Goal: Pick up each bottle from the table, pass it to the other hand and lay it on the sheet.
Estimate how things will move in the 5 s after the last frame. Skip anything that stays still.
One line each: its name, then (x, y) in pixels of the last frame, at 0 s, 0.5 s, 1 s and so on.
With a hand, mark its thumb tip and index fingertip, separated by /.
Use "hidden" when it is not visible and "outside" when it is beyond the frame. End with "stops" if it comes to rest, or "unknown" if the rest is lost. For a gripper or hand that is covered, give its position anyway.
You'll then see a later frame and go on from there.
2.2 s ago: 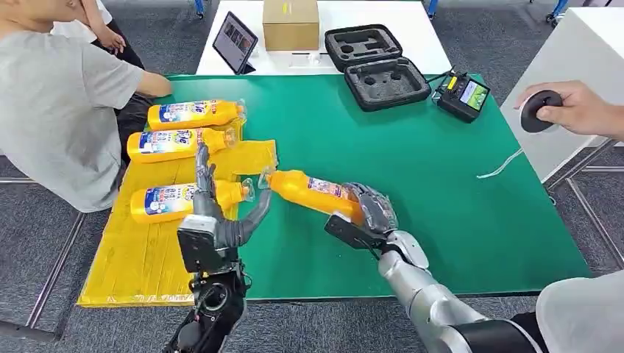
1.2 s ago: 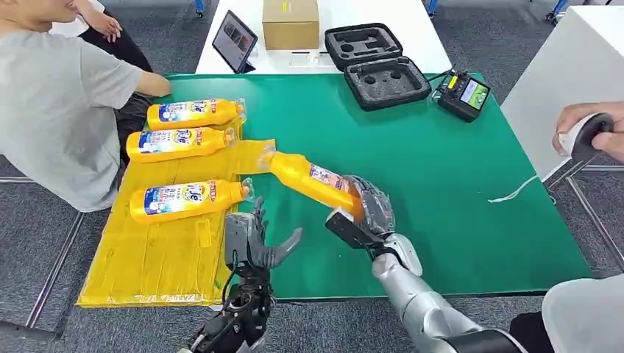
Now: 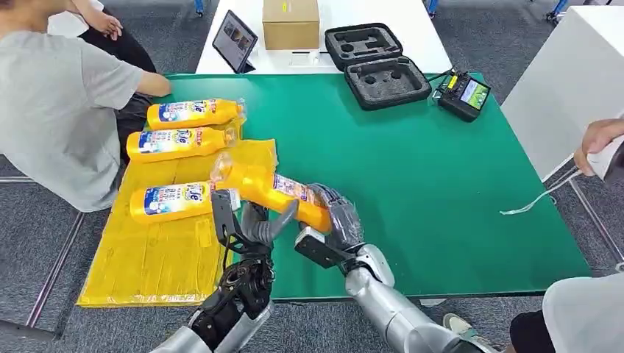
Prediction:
orange detergent bottle: (277, 193) (272, 195) (264, 195) (254, 193) (247, 190) (245, 190) (243, 198) (240, 205) (224, 204) (216, 210) (207, 218)
white and black VR controller: (614, 162) (620, 203) hidden hidden (621, 223) (620, 206) hidden hidden (620, 170) stops
left robot hand: (296, 201)/(261, 191) (293, 199)/(256, 190) (293, 196)/(254, 189) (279, 191)/(242, 186) (270, 186)/(234, 182) (264, 191)/(234, 180) (250, 211)/(237, 179) (237, 230)/(239, 178) (226, 229)/(231, 177) (220, 232)/(227, 184) (213, 239)/(219, 195)
right robot hand: (302, 222)/(308, 185) (299, 223)/(304, 186) (293, 225)/(297, 185) (280, 239)/(282, 190) (271, 253)/(272, 191) (270, 261)/(278, 188) (276, 259)/(297, 191) (282, 257)/(316, 194) (282, 260)/(316, 197) stops
human hand on the right: (623, 168)/(581, 168) (623, 197)/(597, 203) (623, 224)/(610, 232) (623, 223)/(608, 238) (623, 214)/(606, 232) (623, 198)/(608, 214) (623, 190)/(612, 203) (623, 181)/(616, 192) (623, 166)/(610, 185) stops

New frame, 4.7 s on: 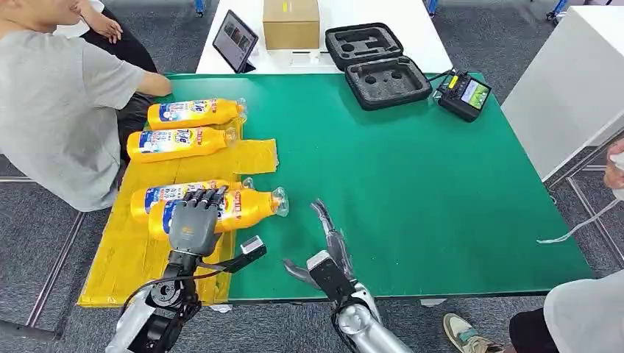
orange detergent bottle: (214, 213) (205, 221) (206, 224) (208, 225) (210, 226) (212, 228) (215, 232) (217, 233) (217, 232) (218, 239) (218, 247)
left robot hand: (218, 234)/(225, 187) (212, 241)/(218, 198) (214, 243)/(222, 203) (216, 244)/(224, 204) (217, 245)/(226, 206) (220, 247)/(228, 208) (222, 250)/(231, 209) (225, 251)/(236, 205) (229, 253)/(245, 206) (239, 267)/(254, 218) (250, 283)/(262, 231)

